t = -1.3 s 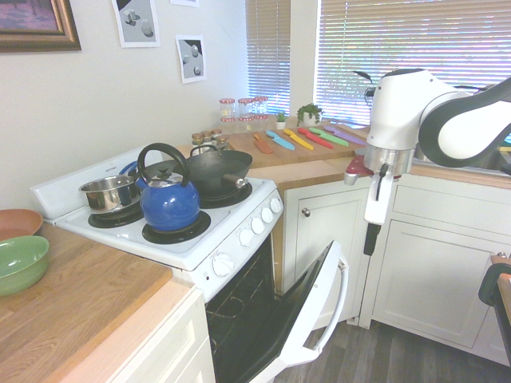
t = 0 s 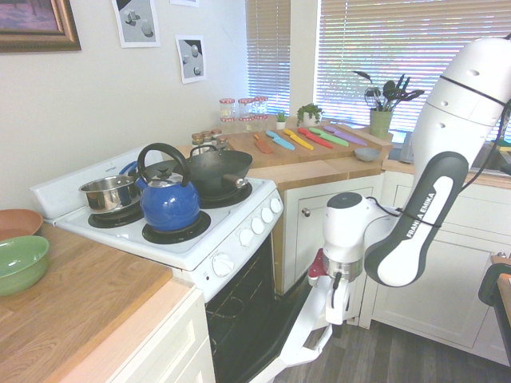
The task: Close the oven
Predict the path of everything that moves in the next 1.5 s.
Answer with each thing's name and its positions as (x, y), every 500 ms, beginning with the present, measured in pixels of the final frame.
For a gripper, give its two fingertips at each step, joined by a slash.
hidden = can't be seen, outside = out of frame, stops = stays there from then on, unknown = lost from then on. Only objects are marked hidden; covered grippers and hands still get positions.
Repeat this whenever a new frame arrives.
white oven door: (288, 325) (282, 328) (265, 334) (255, 335)
robot gripper: (335, 337)/(339, 334) (306, 331)/(309, 328) (279, 326)/(282, 322) (263, 318)/(266, 315)

